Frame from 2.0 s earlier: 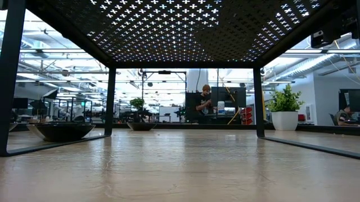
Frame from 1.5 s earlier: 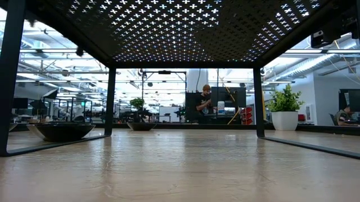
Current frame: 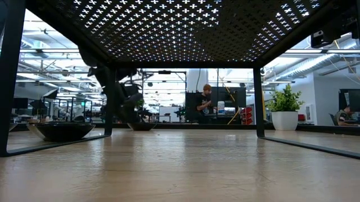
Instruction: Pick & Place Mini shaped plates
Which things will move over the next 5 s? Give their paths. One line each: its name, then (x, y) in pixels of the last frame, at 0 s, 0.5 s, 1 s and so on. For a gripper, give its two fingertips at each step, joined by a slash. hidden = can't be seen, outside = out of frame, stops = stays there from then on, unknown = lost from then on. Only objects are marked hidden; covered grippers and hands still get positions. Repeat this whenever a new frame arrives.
small black dish: (142, 126) (143, 126) (145, 123) (148, 104) (145, 53) (143, 36) (148, 35) (151, 38) stops
left gripper: (138, 124)/(126, 123) (137, 125)/(130, 126) (136, 121)/(133, 122) (141, 100)/(138, 102) (135, 49)/(132, 50) (130, 32)/(127, 33) (134, 31)/(131, 32) (138, 33)/(131, 35) (122, 36)/(107, 39) (101, 39)/(77, 43) (85, 61)/(59, 64)

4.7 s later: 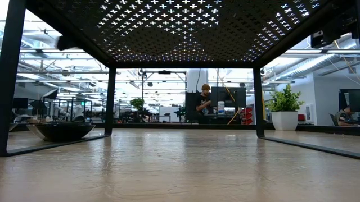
left gripper: (93, 40)/(65, 45) (79, 75)/(56, 77) (66, 109)/(47, 109) (63, 124)/(47, 124) (68, 127)/(52, 127) (69, 127)/(54, 127) (70, 127)/(56, 127) (71, 127)/(56, 127) (71, 127)/(57, 127) (70, 127)/(60, 127) (68, 127)/(65, 127)

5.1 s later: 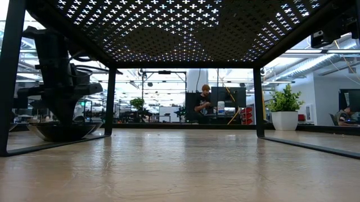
small black dish: (83, 128) (92, 114) (115, 52) (129, 43) (142, 34) (149, 33) (151, 36) stops
left gripper: (68, 127)/(66, 127) (82, 108)/(79, 108) (103, 45)/(100, 46) (116, 36)/(112, 38) (129, 28)/(125, 29) (135, 27)/(132, 28) (138, 31)/(132, 32) (143, 30)/(127, 32) (142, 26)/(124, 27) (115, 57)/(103, 57) (83, 97)/(73, 95)

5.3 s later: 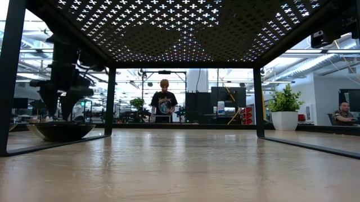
small black dish: hidden hidden hidden hidden hidden hidden (80, 127) (83, 127) (85, 127) (88, 126) (88, 126)
left gripper: (65, 121)/(52, 118) (62, 123)/(48, 119) (58, 125)/(43, 121) (55, 126)/(40, 125) (56, 127)/(41, 127) (63, 128)/(50, 127) (74, 127)/(62, 127) (77, 127)/(68, 127) (79, 127)/(73, 127) (80, 126)/(78, 127) (81, 126)/(78, 127)

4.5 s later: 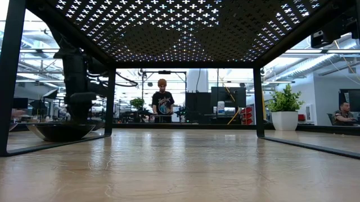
small black dish: (88, 126) (88, 126) (88, 126) (98, 113) (115, 59) (132, 39) (144, 33) (150, 36) stops
left gripper: (80, 126)/(78, 127) (81, 126)/(78, 127) (81, 126)/(78, 126) (92, 108)/(89, 109) (107, 53)/(103, 54) (121, 33)/(118, 34) (134, 27)/(129, 29) (141, 29)/(131, 30) (125, 39)/(109, 39) (76, 69)/(62, 67) (28, 107)/(14, 104)

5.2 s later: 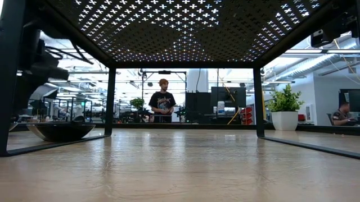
small black dish: (2, 128) (2, 128) (8, 130) (13, 130) (16, 130) (16, 130) (20, 130) (29, 130) (34, 130) (34, 130) hidden
black perforated metal shelf: (184, 62) (184, 62) (189, 62) (193, 63) stops
left gripper: (13, 118)/(1, 115) (13, 127)/(0, 125) (42, 127)/(28, 125) (56, 123)/(45, 121) (55, 121)/(44, 119) (34, 123)/(21, 121) (38, 124)/(24, 123) (59, 125)/(44, 125) (53, 125)/(38, 124) (44, 128)/(29, 126) (70, 122)/(65, 122)

